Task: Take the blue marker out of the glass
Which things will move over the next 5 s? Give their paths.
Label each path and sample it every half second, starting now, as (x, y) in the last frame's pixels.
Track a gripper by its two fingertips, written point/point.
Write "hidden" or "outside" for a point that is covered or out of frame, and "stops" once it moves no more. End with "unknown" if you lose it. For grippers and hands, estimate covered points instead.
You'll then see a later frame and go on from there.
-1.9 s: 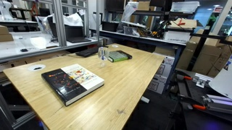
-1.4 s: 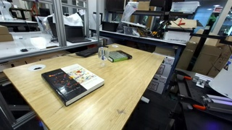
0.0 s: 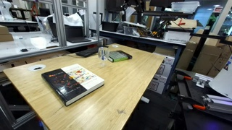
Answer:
gripper: (138, 22)/(125, 21) (134, 22)/(116, 20) (132, 20)/(114, 17) (128, 25)/(112, 23) (119, 32)/(106, 29) (115, 38)/(103, 35) (113, 39)/(101, 36) (113, 42)/(102, 40) (111, 45)/(104, 44) (108, 47)/(102, 46) (107, 48)/(102, 48)

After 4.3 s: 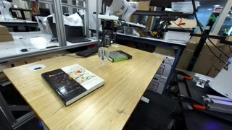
gripper: (110, 46)/(102, 45) (107, 48)/(102, 47) (107, 49)/(101, 49) (107, 49)/(102, 48) (109, 49)/(103, 48) (109, 48)/(104, 48) (110, 48)/(102, 48) (98, 51)/(91, 51) (103, 46)/(92, 45) (105, 44)/(93, 43) (106, 46)/(95, 46)

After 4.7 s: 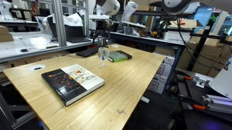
blue marker: (103, 54) (103, 54) (103, 54) (102, 54) (102, 52) (102, 47) (104, 43) (107, 43) (109, 46) (110, 52) (111, 61)
gripper: (105, 45)/(94, 45) (106, 47)/(95, 47) (104, 50)/(95, 50) (100, 52)/(98, 52) (101, 51)/(99, 51) (101, 45)/(99, 45) (103, 34)/(101, 34) (106, 33)/(105, 33) (108, 47)/(106, 47) (110, 52)/(108, 52) (111, 63)/(109, 63)

